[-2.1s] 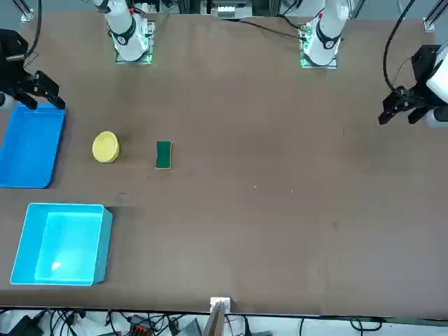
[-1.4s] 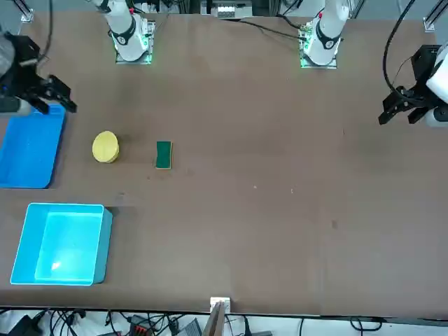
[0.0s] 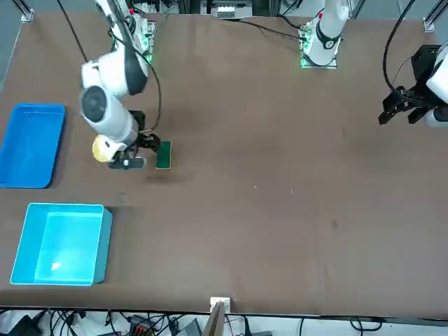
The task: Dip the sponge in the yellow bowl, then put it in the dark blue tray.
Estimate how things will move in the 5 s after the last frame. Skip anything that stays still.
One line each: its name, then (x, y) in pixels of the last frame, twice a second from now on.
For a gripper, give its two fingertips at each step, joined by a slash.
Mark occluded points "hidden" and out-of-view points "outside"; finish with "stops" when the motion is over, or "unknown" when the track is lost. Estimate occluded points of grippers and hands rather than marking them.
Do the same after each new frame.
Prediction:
green and yellow sponge: (164, 155) (164, 155) (164, 155) (164, 155) (164, 155) (158, 152) (152, 150) (139, 144) (111, 132) (101, 131) (101, 133)
left gripper: (158, 150)/(137, 152) (173, 152)/(153, 153) (174, 152)/(154, 153) (174, 151)/(156, 153) (175, 151)/(157, 153) (168, 150)/(150, 151) (162, 148)/(144, 149) (149, 143)/(130, 144) (121, 131)/(103, 132) (113, 130)/(94, 131) (112, 132)/(93, 134)

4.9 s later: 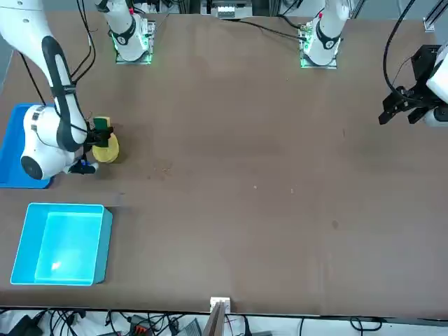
green and yellow sponge: (101, 132) (101, 137) (102, 140) (103, 143) (104, 144) (105, 145) (103, 144) (100, 140) (97, 135) (96, 133) (93, 132)
left gripper: (112, 131)/(93, 132) (112, 137)/(94, 138) (113, 140)/(95, 142) (114, 143)/(95, 144) (115, 145)/(96, 146) (115, 146)/(97, 147) (114, 144)/(96, 146) (112, 141)/(94, 142) (109, 135)/(91, 136) (109, 133)/(90, 134) (107, 132)/(88, 133)

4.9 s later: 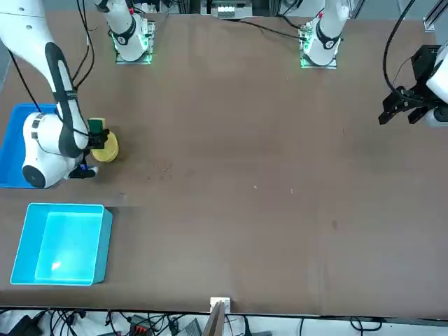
green and yellow sponge: (95, 133) (80, 129) (49, 123) (32, 128) (26, 134) (30, 136) stops
left gripper: (109, 132)/(90, 134) (94, 128)/(75, 130) (63, 123)/(43, 125) (45, 127)/(27, 129) (39, 133)/(21, 134) (41, 136)/(23, 136) (30, 138)/(10, 139) (11, 137)/(0, 138) (16, 132)/(3, 133) (41, 127)/(16, 126) (62, 111)/(33, 109)

